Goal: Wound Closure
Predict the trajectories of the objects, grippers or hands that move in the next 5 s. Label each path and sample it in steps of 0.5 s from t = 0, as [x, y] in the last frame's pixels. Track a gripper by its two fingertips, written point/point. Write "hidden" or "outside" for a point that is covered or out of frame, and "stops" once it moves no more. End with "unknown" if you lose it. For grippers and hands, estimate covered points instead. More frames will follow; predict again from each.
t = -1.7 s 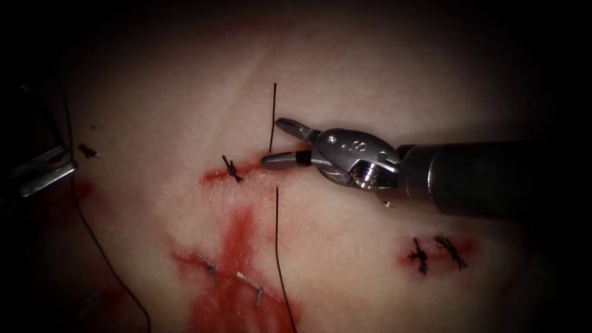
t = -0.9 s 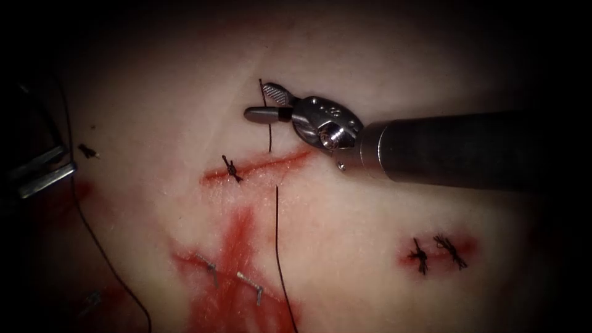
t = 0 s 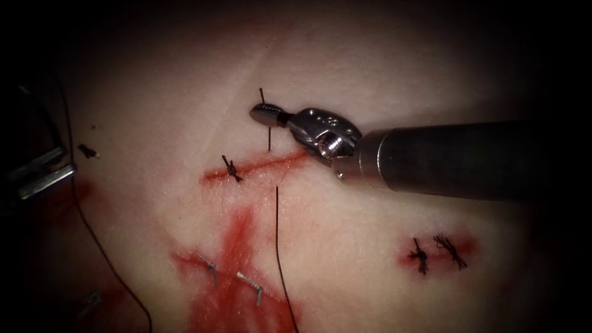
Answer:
black suture thread: [278, 245] [281, 245] [283, 245] [284, 245] [284, 245] [284, 245] [284, 245] [284, 245] [284, 245] [279, 245] [261, 246]
left gripper: [63, 151]/[75, 168] [66, 141]/[86, 171] [70, 125]/[102, 176] [83, 119]/[123, 186] [134, 148]/[164, 222] [191, 184]/[209, 257] [265, 240]/[266, 292] [303, 275]/[296, 312] [326, 302]/[312, 332] [333, 317]/[322, 328] [317, 303]/[315, 310]
right gripper: [253, 108]/[250, 114] [260, 88]/[253, 102] [272, 65]/[260, 92] [286, 51]/[271, 89] [305, 77]/[296, 120] [327, 101]/[322, 148] [348, 114]/[345, 163] [342, 110]/[340, 158] [339, 111]/[336, 159] [331, 122]/[330, 170] [311, 157]/[321, 204]

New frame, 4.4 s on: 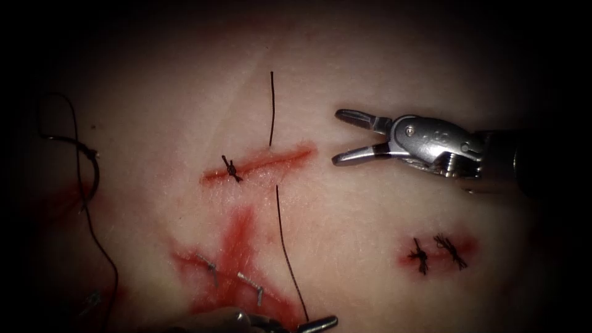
black suture thread: [284, 245] [266, 246] [257, 246] [252, 246] [252, 246] [252, 246] [263, 239] [282, 227] [280, 227] [280, 227] [233, 229]
left gripper: [337, 320]/[324, 332] [321, 307]/[317, 315] [304, 294]/[302, 301] [292, 276]/[291, 283] [289, 274]/[287, 282] [285, 264]/[284, 287] [290, 261]/[289, 297] [305, 270]/[303, 306] [307, 284]/[304, 317] [306, 296]/[305, 306] [260, 270]/[260, 278]
right gripper: [336, 113]/[333, 161] [316, 148]/[324, 195] [289, 180]/[302, 223] [261, 197]/[274, 239] [234, 210]/[249, 252] [229, 213]/[237, 237] [243, 192]/[244, 200] [267, 151]/[267, 158] [272, 143]/[271, 150] [271, 144]/[270, 152] [271, 157]/[270, 165]

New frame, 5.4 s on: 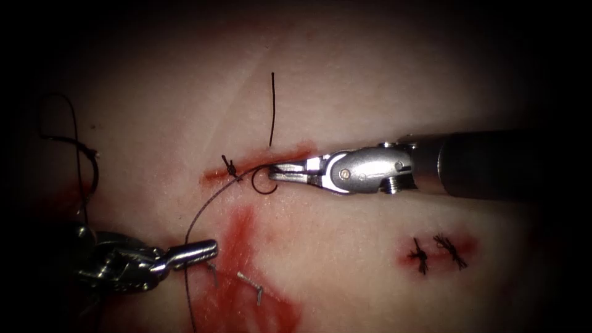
black suture thread: [189, 231] [162, 211] [161, 203] [178, 194] [194, 185] [236, 190] [256, 202] [258, 208] [228, 216] [222, 210] [250, 206]
left gripper: [216, 244]/[217, 253] [189, 218]/[190, 227] [188, 213]/[189, 220] [204, 188]/[205, 196] [220, 164]/[221, 172] [261, 173]/[262, 180] [285, 207]/[285, 216] [289, 224]/[288, 234] [267, 185]/[266, 195] [256, 115]/[255, 126] [267, 94]/[266, 104]
right gripper: [270, 169]/[270, 177] [286, 144]/[290, 195] [308, 115]/[310, 155] [282, 122]/[283, 146] [256, 129]/[256, 137] [234, 135]/[234, 143] [221, 130]/[221, 140] [222, 128]/[222, 161] [226, 136]/[228, 177] [226, 145]/[230, 188] [227, 158]/[235, 201]

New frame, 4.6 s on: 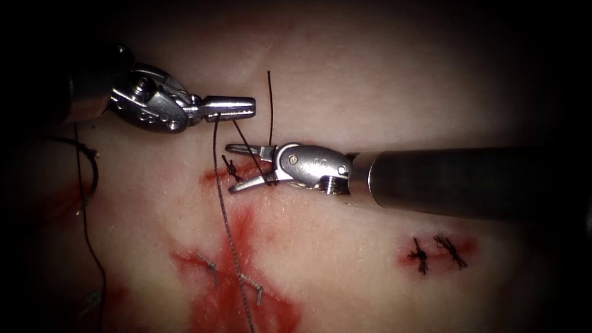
black suture thread: [223, 208] [257, 205] [245, 208] [234, 211] [236, 214] [261, 217] [259, 220] [262, 224] [267, 225] [275, 221] [281, 217]
left gripper: [255, 102]/[254, 113] [270, 93]/[269, 102] [258, 109]/[257, 117] [245, 125]/[245, 133] [239, 134]/[240, 142] [241, 135]/[245, 142] [253, 158]/[256, 166] [257, 166]/[260, 173] [263, 168]/[266, 175] [271, 163]/[274, 170] [277, 153]/[280, 161]
right gripper: [226, 147]/[229, 191] [228, 161]/[236, 203] [229, 156]/[239, 198] [230, 150]/[242, 192] [233, 143]/[244, 184] [238, 132]/[246, 174] [238, 137]/[247, 176] [251, 130]/[250, 167] [262, 122]/[253, 157] [269, 113]/[255, 144] [275, 105]/[257, 132]

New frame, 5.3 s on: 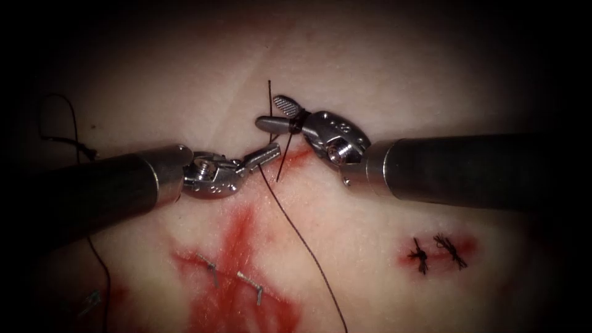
black suture thread: [284, 213] [284, 206] [271, 215] [275, 211] [281, 192] [278, 171] [278, 164] [253, 165] [249, 165] [255, 165] [261, 165]
left gripper: [277, 144]/[280, 153] [274, 131]/[278, 141] [261, 145]/[264, 153] [236, 115]/[239, 124] [209, 64]/[212, 73] [184, 18]/[187, 26] [188, 0]/[191, 2] outside outside outside outside
right gripper: [274, 98]/[255, 122] [266, 88]/[246, 111] [257, 112]/[249, 123] [267, 135]/[263, 141] [276, 152]/[272, 158] [277, 166]/[273, 172] [278, 183]/[274, 189] [275, 180]/[271, 187] [275, 190]/[270, 198] [278, 194]/[269, 210] [282, 195]/[268, 222]

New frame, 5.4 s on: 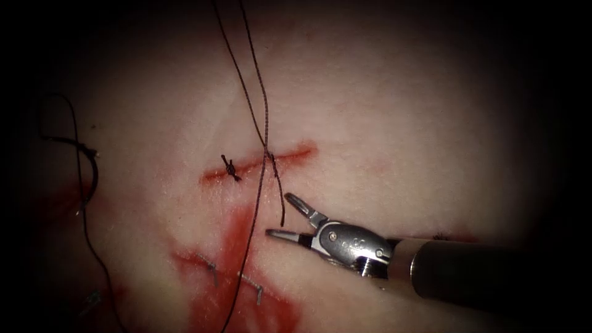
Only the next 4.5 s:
black suture thread: [265, 165] [242, 171] [224, 188] [216, 200] [215, 205] [225, 209] [240, 211] [235, 213] [235, 213] [239, 236]
left gripper: outside [228, 11]/[229, 21] [230, 135]/[230, 146] [235, 212]/[233, 224] [242, 197]/[239, 207] [251, 167]/[248, 177] [256, 155]/[254, 164] [253, 166]/[251, 174] [253, 169]/[251, 178] [255, 237]/[253, 246]
right gripper: [286, 195]/[266, 232] [286, 180]/[267, 222] [236, 175]/[229, 195] [197, 156]/[196, 163] [199, 146]/[201, 154] [234, 175]/[239, 183] [263, 211]/[282, 224] [254, 209]/[290, 231] [265, 218]/[273, 224] [266, 196]/[273, 202]

